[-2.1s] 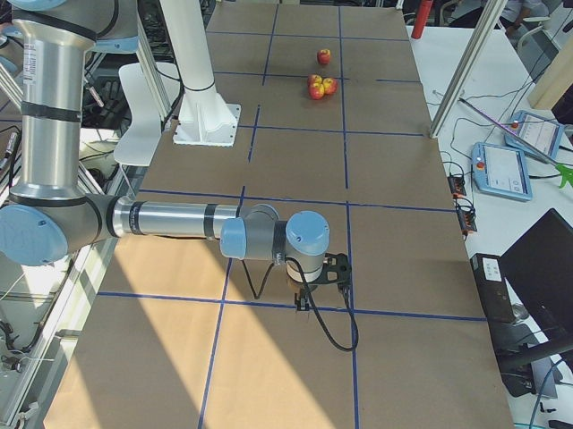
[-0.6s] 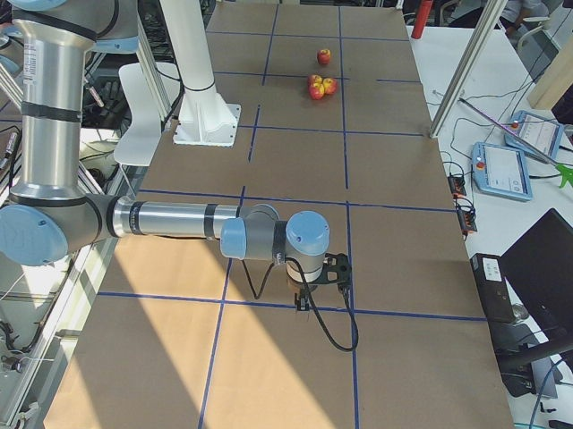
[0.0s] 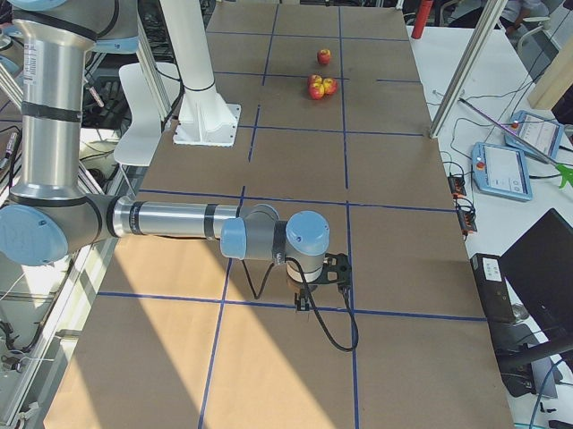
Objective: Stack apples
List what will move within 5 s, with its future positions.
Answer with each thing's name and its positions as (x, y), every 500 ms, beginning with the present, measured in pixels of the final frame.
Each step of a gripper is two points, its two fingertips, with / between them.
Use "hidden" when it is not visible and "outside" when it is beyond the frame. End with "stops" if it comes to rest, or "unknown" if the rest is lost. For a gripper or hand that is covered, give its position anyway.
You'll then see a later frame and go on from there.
red-yellow apple: (323, 56) (323, 56) (323, 56) (323, 56) (323, 56) (323, 56) (323, 56) (323, 56) (324, 45) (325, 44) (325, 51)
robot's left gripper: (325, 10)/(324, 18) (320, 37)/(319, 44) (321, 49)/(320, 57) (322, 56)/(321, 63) (321, 59)/(321, 67) (322, 61)/(321, 70) (321, 62)/(321, 70) (321, 64)/(321, 70) (321, 57)/(320, 63) (324, 38)/(324, 45) (324, 54)/(325, 61)

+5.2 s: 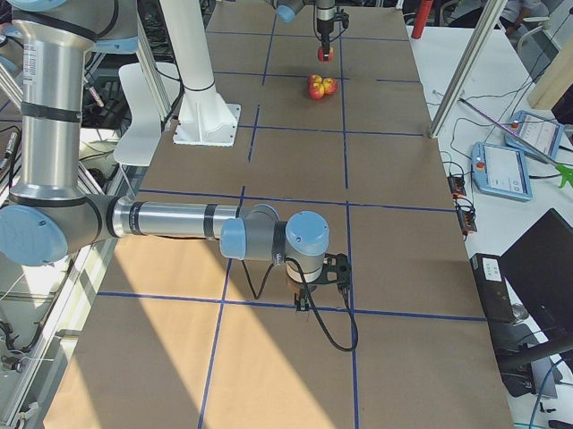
red-yellow apple: (325, 54) (323, 61) (321, 69) (320, 74) stops
robot's left gripper: (322, 62)/(323, 69) (317, 74)/(318, 82) (317, 80)/(318, 87) (317, 80)/(318, 88) (317, 80)/(318, 88) (317, 80)/(318, 88) (317, 80)/(318, 88) (317, 79)/(318, 88) (318, 76)/(320, 85) (326, 63)/(329, 71) (339, 38)/(340, 48)

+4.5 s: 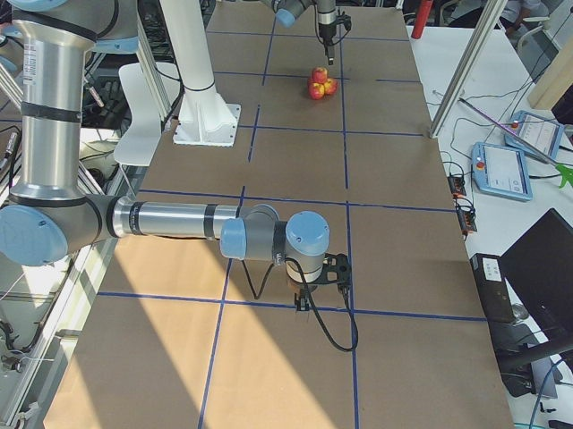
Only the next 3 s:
robot's left gripper: (326, 64)/(328, 72) (339, 40)/(339, 49) (339, 4)/(336, 14) outside/(317, 5) stops

